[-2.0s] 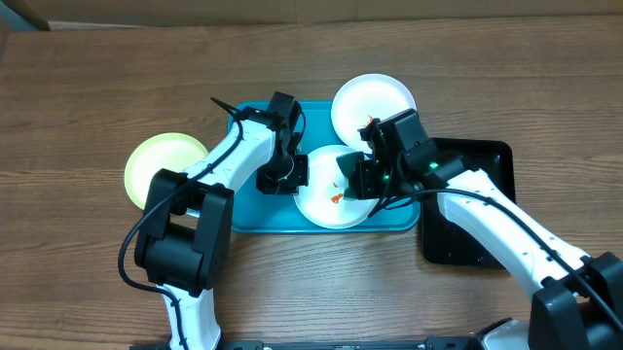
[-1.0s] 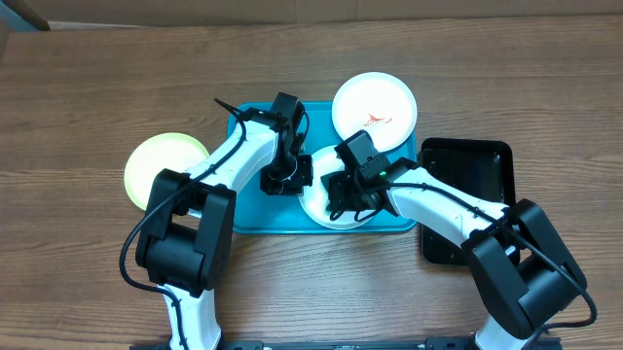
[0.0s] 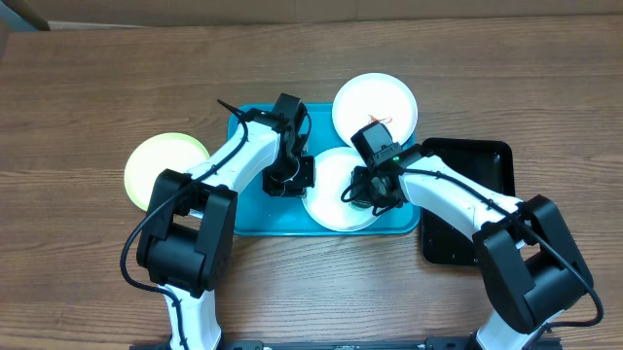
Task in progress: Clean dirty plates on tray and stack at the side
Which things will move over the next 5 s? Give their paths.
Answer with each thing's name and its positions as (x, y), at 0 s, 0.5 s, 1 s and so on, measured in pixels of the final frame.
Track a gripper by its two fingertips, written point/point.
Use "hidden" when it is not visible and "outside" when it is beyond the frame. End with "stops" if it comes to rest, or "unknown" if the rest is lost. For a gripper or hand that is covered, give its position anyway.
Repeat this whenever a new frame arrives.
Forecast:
white plate with small stain: (344, 189) (345, 189) (340, 189) (336, 189) (336, 189) (336, 189) (335, 189) (335, 189) stops
green sponge: (363, 189) (364, 148) (421, 161) (454, 176) (447, 196) (454, 184) (456, 188) (457, 196) (462, 174) (452, 182) (455, 176)
robot's right gripper: (368, 195)/(369, 195) (371, 153)/(372, 153) (432, 164)/(433, 164) (461, 184)/(462, 185) (445, 202)/(449, 205) (455, 192)/(455, 193) (468, 215)/(469, 215) (459, 214)/(461, 215) (466, 176)/(467, 177) (453, 188)/(456, 189) (453, 192)/(456, 194)

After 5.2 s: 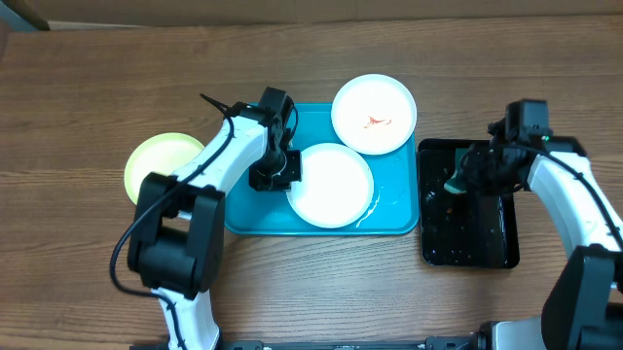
white plate with small stain: (330, 185) (297, 160) (256, 129) (266, 104) (265, 103) (267, 105) (232, 128) (196, 151) (169, 170) stops
green sponge: (458, 171) (472, 195) (472, 202) (465, 215) stops
robot's left gripper: (288, 189)/(288, 189) (254, 164)/(254, 164) (211, 142)/(211, 142) (230, 123)/(230, 123) (228, 122)/(228, 122) (232, 124)/(232, 124) (172, 156)/(173, 156) (125, 183)/(125, 183) (125, 201)/(141, 189) (133, 187)/(145, 178) (206, 163)/(234, 153)
robot's right gripper: (460, 178)/(463, 180) (473, 199)/(477, 201) (473, 199)/(483, 203) (472, 200)/(483, 204) (471, 199)/(484, 204) (471, 199)/(484, 204) (470, 199)/(485, 205) (470, 199)/(485, 205) (470, 199)/(485, 205) (469, 198)/(486, 205) (467, 191)/(487, 199)

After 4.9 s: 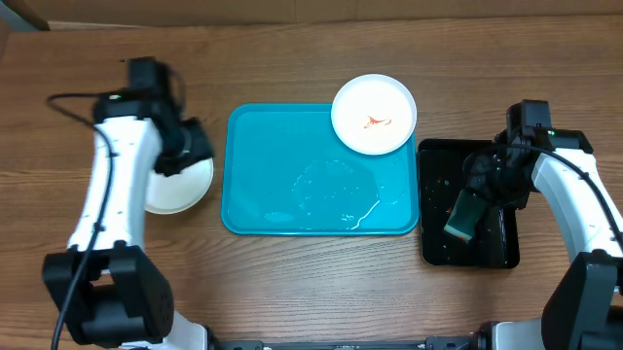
white plate with red streak: (374, 115) (374, 115) (374, 115) (374, 115) (374, 115) (374, 115) (374, 115) (369, 126) (343, 149) (304, 176) (296, 206)
robot's left gripper: (191, 166)/(216, 155) (254, 138)/(292, 134) (293, 69)/(336, 70) (314, 101)/(343, 99) (319, 112)/(343, 109) (324, 113)/(349, 111) (321, 119)/(342, 118) (330, 126)/(330, 126) (287, 157)/(288, 157) (255, 190)/(255, 190) (251, 218)/(252, 218)
robot's right gripper: (467, 191)/(488, 199) (465, 199)/(486, 207) (462, 209)/(482, 218) stops

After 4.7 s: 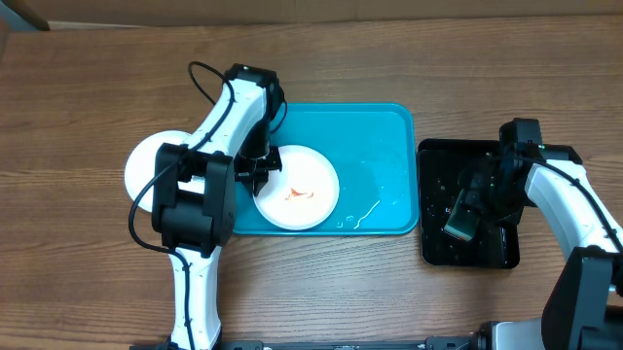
white plate with red streak: (296, 188) (296, 219) (304, 211) (309, 201) (314, 191) stops
green sponge: (465, 215) (465, 215) (465, 215) (464, 216) (463, 218) (466, 208) (468, 199) (468, 189) (463, 182) (460, 177) (464, 173)
robot's left gripper: (254, 198)/(254, 197) (254, 224)/(254, 224) (262, 212)/(262, 212) (271, 199)/(271, 199) stops
robot's right gripper: (462, 210)/(482, 218) (462, 210)/(482, 218) (464, 211)/(479, 217) (460, 208)/(476, 214) (458, 213)/(473, 220) (460, 220)/(468, 224) (473, 200)/(473, 201) (472, 190)/(472, 190) (463, 179)/(464, 179) (460, 184)/(460, 184) (470, 172)/(470, 173)

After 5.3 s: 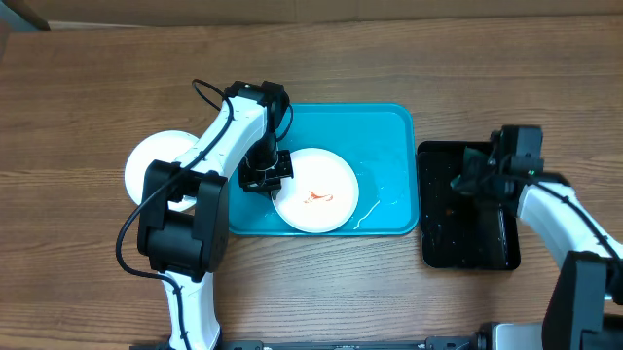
white plate with red streak: (314, 191) (314, 191) (315, 190) (326, 191) (343, 194) (349, 198) (354, 197) stops
green sponge: (468, 171) (463, 183) (458, 192) (429, 190) (378, 188) (348, 200) (339, 208) (354, 203) (366, 187) (372, 181) (390, 148)
robot's left gripper: (273, 199)/(273, 199) (273, 199)/(273, 199) (273, 198)/(273, 198) (282, 195)/(282, 195) (307, 202)/(308, 202) (309, 203)/(309, 203) stops
robot's right gripper: (469, 179)/(469, 179) (464, 190)/(464, 190) (465, 190)/(465, 191) (437, 182)/(438, 182) (368, 198)/(369, 198) (350, 209)/(350, 209) (344, 216)/(344, 216) (362, 208)/(363, 208) (372, 192)/(373, 192) (378, 182)/(378, 182) (402, 151)/(403, 151)

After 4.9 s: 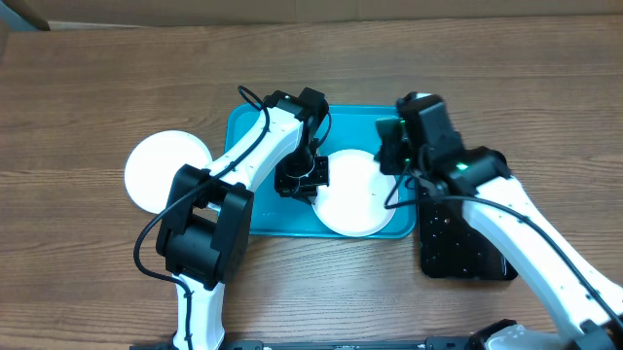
green sponge: (389, 142) (391, 170) (375, 181) (377, 184) (374, 185) (381, 183) (440, 173) (448, 181) (441, 190) (446, 184) (439, 192)
robot's right gripper: (393, 148)/(394, 148) (396, 178)/(396, 178) (383, 185)/(383, 185) (388, 182)/(389, 182) (385, 186)/(385, 186) (395, 183)/(395, 183) (461, 173)/(461, 173) (448, 193)/(448, 193) (443, 195)/(443, 195) (454, 176)/(455, 176) (438, 198)/(438, 199)

